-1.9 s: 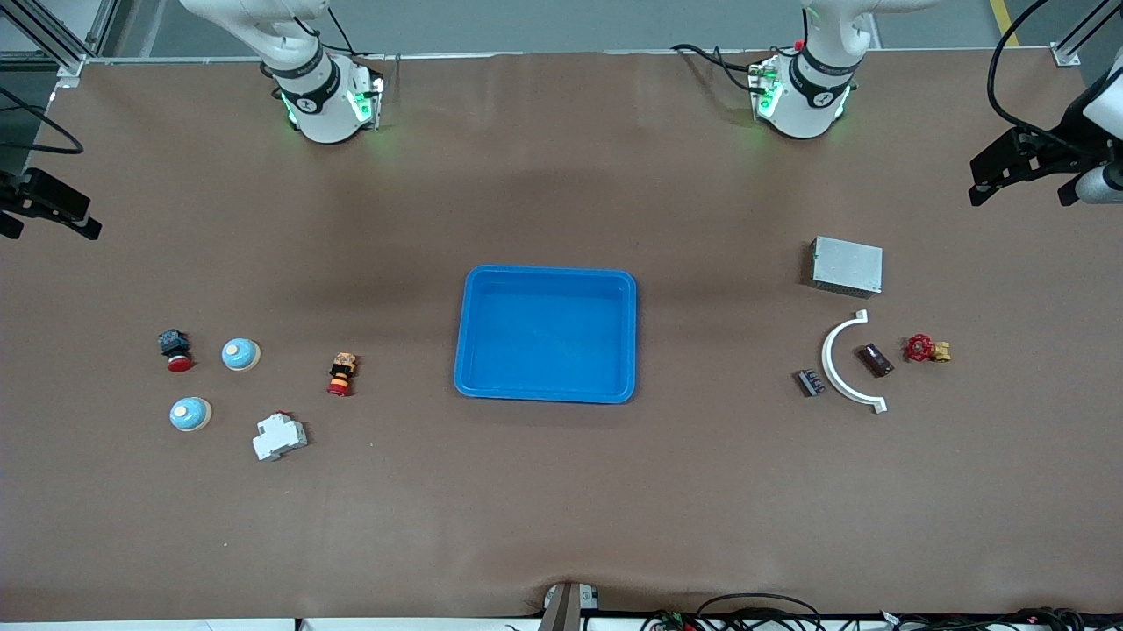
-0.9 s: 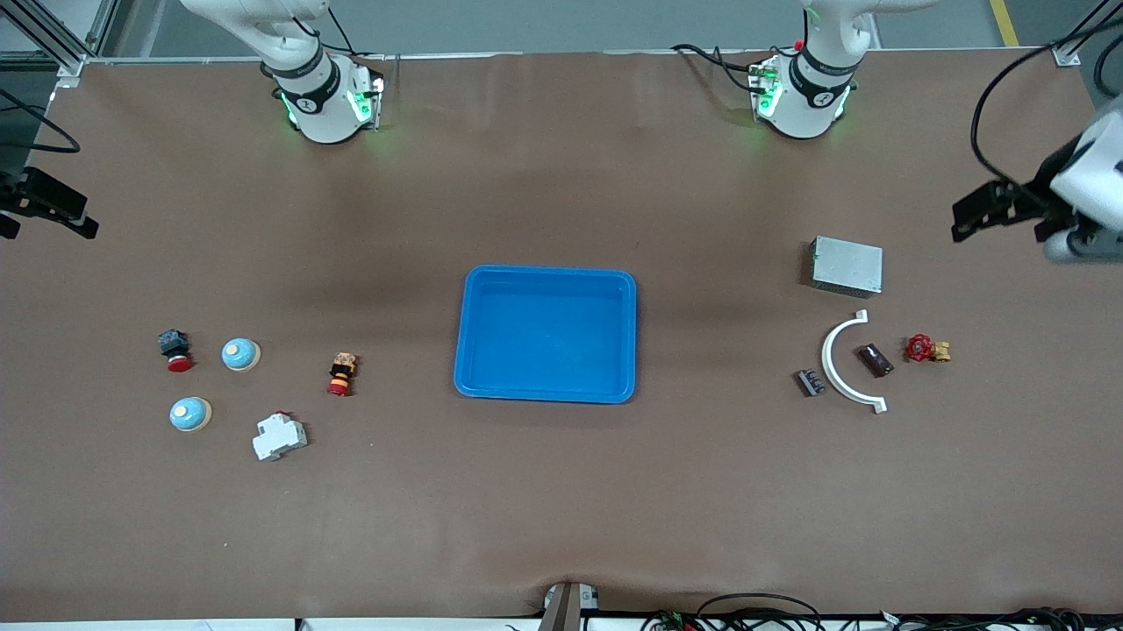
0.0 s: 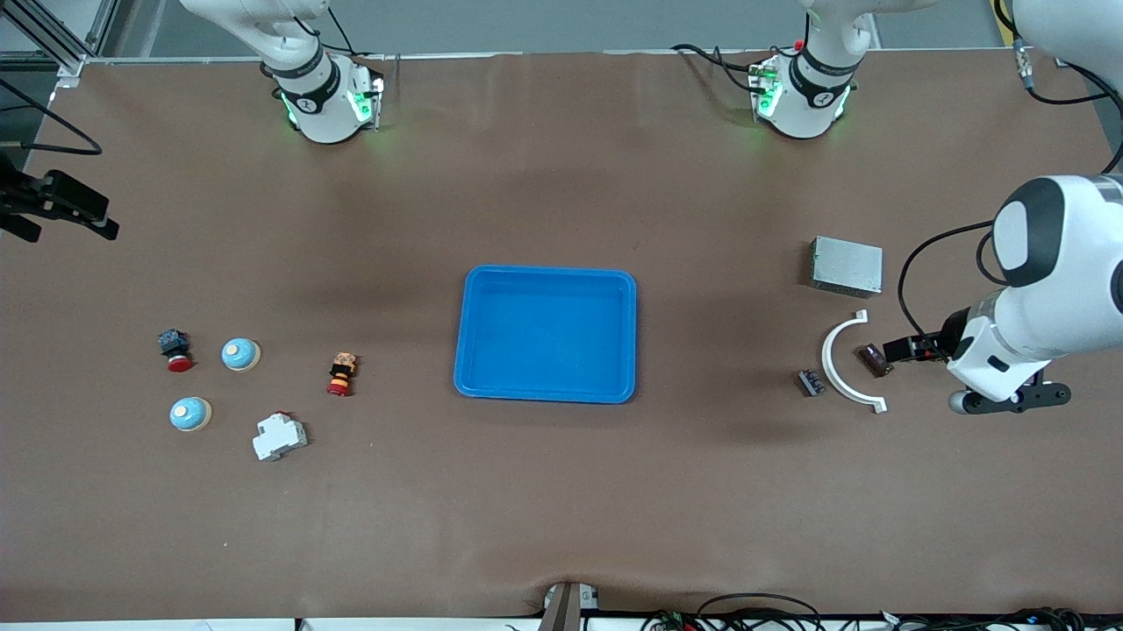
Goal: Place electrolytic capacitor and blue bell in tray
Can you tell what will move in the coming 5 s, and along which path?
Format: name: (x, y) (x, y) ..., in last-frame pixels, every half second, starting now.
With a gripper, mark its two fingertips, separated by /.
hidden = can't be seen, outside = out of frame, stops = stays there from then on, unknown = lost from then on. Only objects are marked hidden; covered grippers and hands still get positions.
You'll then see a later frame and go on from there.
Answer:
light blue bell: (190, 414) (190, 414) (190, 414) (190, 414) (190, 414) (190, 414) (190, 414) (193, 415) (195, 395) (283, 329) (366, 294)
small black capacitor with grey stripe: (809, 382) (809, 382) (809, 382) (809, 382) (809, 383) (810, 385) (772, 371) (710, 351) (638, 324) (584, 310) (579, 318)
robot's left gripper: (891, 356)/(948, 349) (885, 367)/(937, 357) (850, 380)/(892, 363) (805, 381)/(841, 366) (800, 380)/(827, 369) (804, 386)/(818, 380) (775, 373)/(789, 366) (701, 351)/(714, 341) (638, 328)/(649, 316) (584, 310)/(595, 298) (581, 318)/(591, 306)
robot's right gripper: (42, 236)/(114, 234) (82, 268)/(148, 265) (133, 356)/(187, 350) (142, 386)/(192, 382) (149, 402)/(197, 398) (163, 413)/(209, 408) (168, 414)/(214, 409) (177, 419)/(209, 417) (181, 398)/(216, 399) (266, 320)/(301, 332) (358, 285)/(389, 302)

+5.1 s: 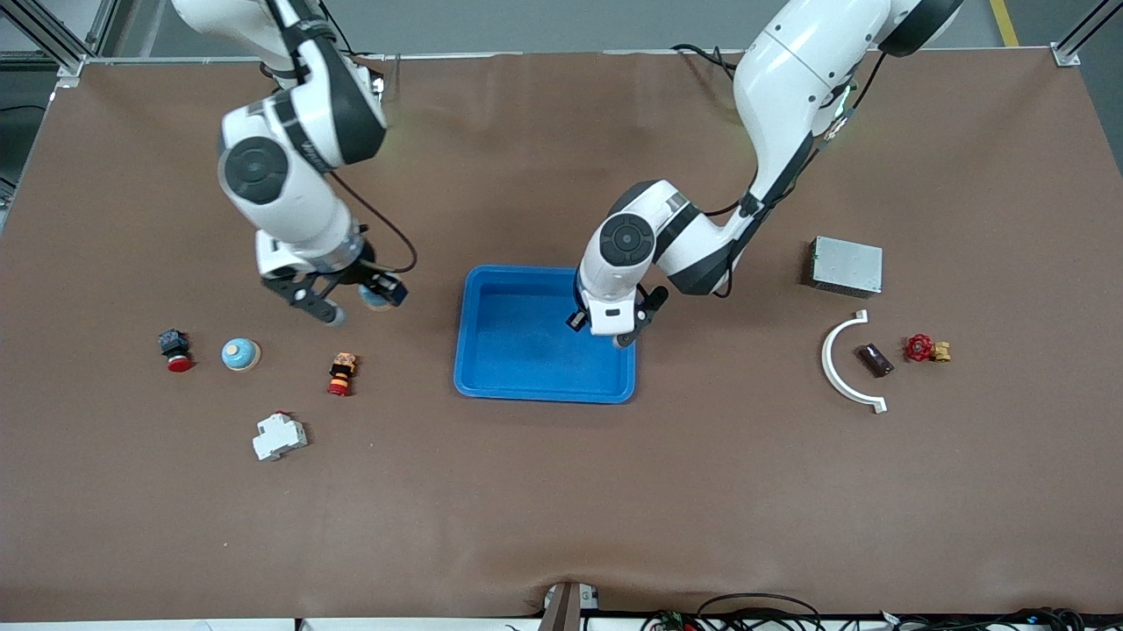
light blue bell: (376, 291) (437, 290) (474, 302) (500, 317) (508, 321) stops
robot's left gripper: (582, 318)/(592, 306) (586, 334)/(613, 301) (708, 354)/(744, 315) (799, 372)/(838, 335) (886, 380)/(926, 344) (890, 376)/(928, 341) (872, 377)/(907, 347) (866, 374)/(901, 344) (851, 376)/(884, 348) (875, 368)/(901, 347) (873, 363)/(890, 349)
robot's right gripper: (370, 282)/(399, 299) (433, 275)/(459, 293) (471, 299)/(494, 318) (491, 307)/(514, 326) (501, 310)/(524, 330) (481, 310)/(515, 341) (366, 331)/(412, 351) (272, 330)/(320, 338) (216, 334)/(263, 333) (195, 341)/(242, 338) (211, 352)/(257, 348)

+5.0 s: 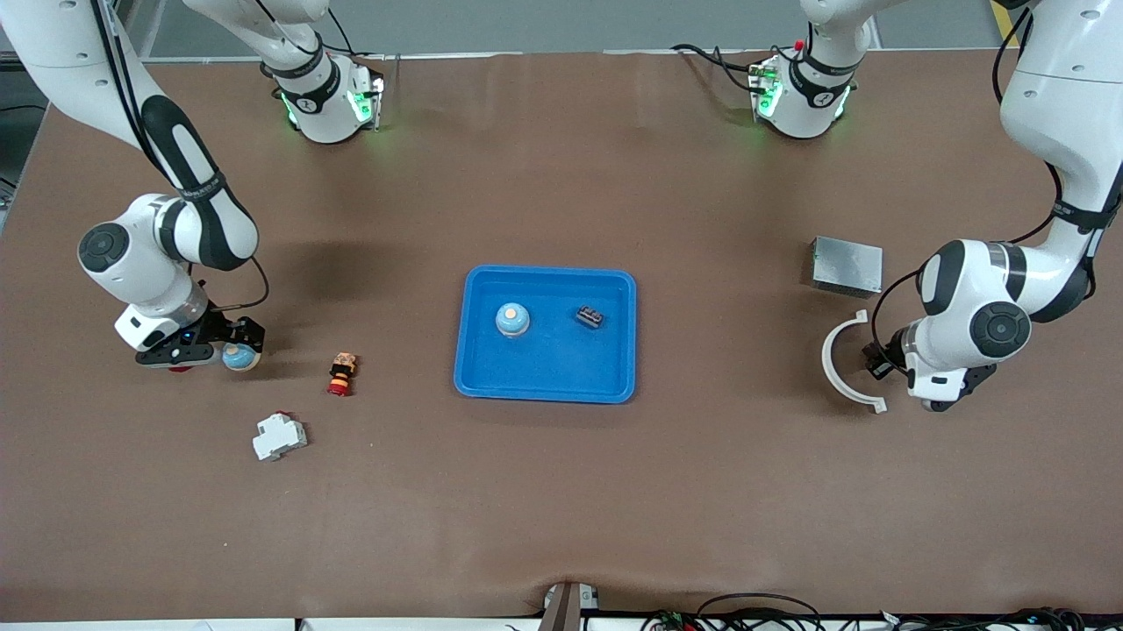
light blue bell: (240, 354) (241, 356) (258, 357) (322, 348) (391, 352) (449, 363) (482, 368) (495, 367) (507, 366) stops
small black capacitor with grey stripe: (590, 317) (590, 317) (590, 317) (590, 317) (590, 317) hidden hidden hidden (595, 287) stops
dark brown cylindrical capacitor: (874, 359) (877, 361) (863, 361) (766, 347) (631, 313) (597, 329) (587, 339) (593, 340) stops
robot's left gripper: (873, 363)/(891, 349) (875, 364)/(888, 353) (862, 366)/(877, 356) (772, 357)/(789, 350) (642, 318)/(658, 311) (596, 336)/(610, 328) (593, 345)/(604, 337) (597, 366)/(630, 340) (696, 381)/(743, 354) (810, 358)/(869, 338) (893, 345)/(962, 335)
robot's right gripper: (211, 352)/(257, 348) (219, 359)/(262, 354) (240, 364)/(271, 361) (312, 346)/(344, 352) (377, 344)/(408, 357) (440, 357)/(469, 373) (477, 358)/(503, 376) (495, 358)/(519, 376) (493, 357)/(521, 377) (485, 354)/(521, 381) (457, 342)/(501, 370)

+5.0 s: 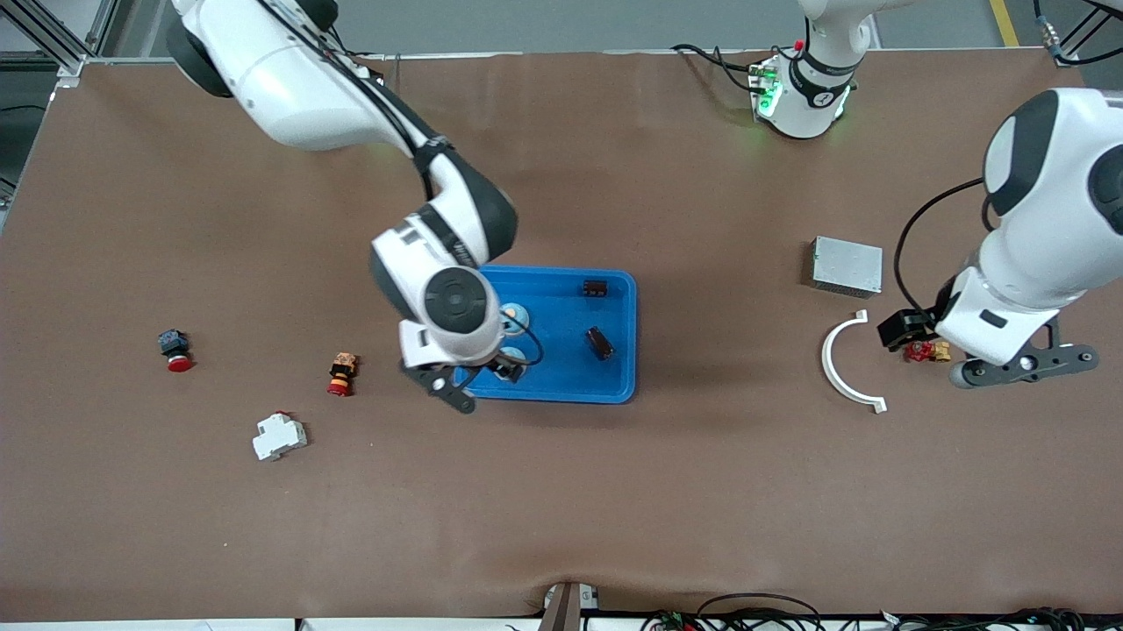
robot's left gripper: (892, 346)/(960, 335) (930, 327)/(1006, 321) (969, 295)/(1049, 292) (973, 281)/(1054, 279) (979, 256)/(1063, 252) (974, 216)/(1060, 212) (974, 196)/(1055, 193) (957, 190)/(1038, 189) stops
robot's right gripper: (460, 341)/(503, 369) (308, 364)/(368, 374) (137, 360)/(205, 359) (92, 317)/(158, 319) (96, 287)/(164, 289) (90, 274)/(160, 275) (83, 262)/(154, 264) (76, 261)/(148, 265) (76, 261)/(148, 265) (71, 255)/(140, 260) (59, 248)/(129, 252)

